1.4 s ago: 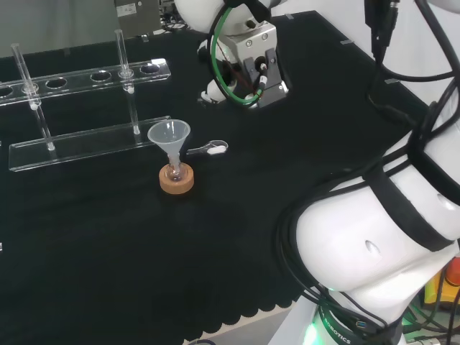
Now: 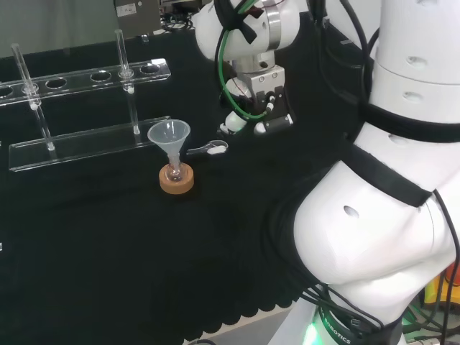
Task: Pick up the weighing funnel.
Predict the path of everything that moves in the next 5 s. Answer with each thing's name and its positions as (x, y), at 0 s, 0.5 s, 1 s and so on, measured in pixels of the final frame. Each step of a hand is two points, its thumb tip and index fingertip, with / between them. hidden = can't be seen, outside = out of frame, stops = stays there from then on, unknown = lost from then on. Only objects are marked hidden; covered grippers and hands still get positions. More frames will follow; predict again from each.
white and grey robot hand: (221, 134)/(226, 110) (218, 146)/(224, 122) (214, 152)/(221, 128) (214, 153)/(220, 130) (213, 155)/(220, 132) (213, 157)/(219, 135) (212, 159)/(218, 138) (212, 160)/(217, 139) (211, 160)/(217, 140) stops

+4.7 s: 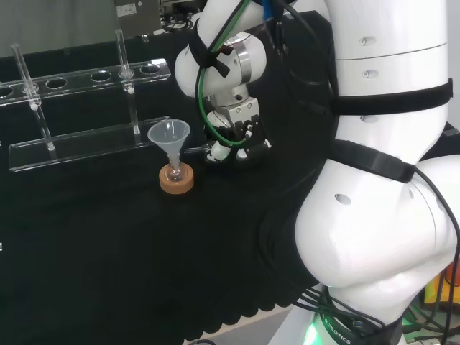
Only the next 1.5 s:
clear glass weighing funnel with white powder: (207, 147) (208, 149) (216, 136) (224, 121)
white and grey robot hand: (208, 160)/(213, 141) (211, 160)/(215, 142) (219, 145)/(223, 129) (227, 131)/(231, 114)

